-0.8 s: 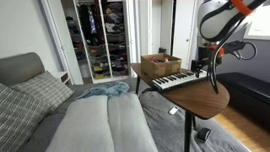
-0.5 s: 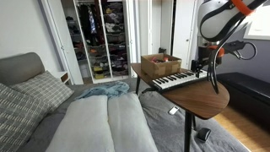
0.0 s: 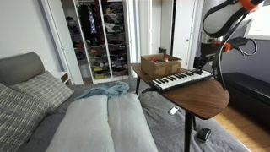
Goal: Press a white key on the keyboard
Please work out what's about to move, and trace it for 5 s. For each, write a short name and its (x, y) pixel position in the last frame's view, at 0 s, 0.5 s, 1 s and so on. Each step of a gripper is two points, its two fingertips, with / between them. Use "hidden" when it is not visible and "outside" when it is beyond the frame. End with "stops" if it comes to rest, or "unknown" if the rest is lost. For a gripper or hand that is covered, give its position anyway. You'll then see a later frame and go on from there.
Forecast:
gripper: (213, 69)/(199, 74) (209, 71)/(201, 74) (202, 72)/(201, 72) (200, 73)/(200, 73) (201, 74)/(200, 74) (200, 76)/(200, 76) (200, 76)/(200, 76) (200, 76)/(200, 76) (200, 74)/(200, 75) (200, 68)/(200, 68) (204, 62)/(199, 63)

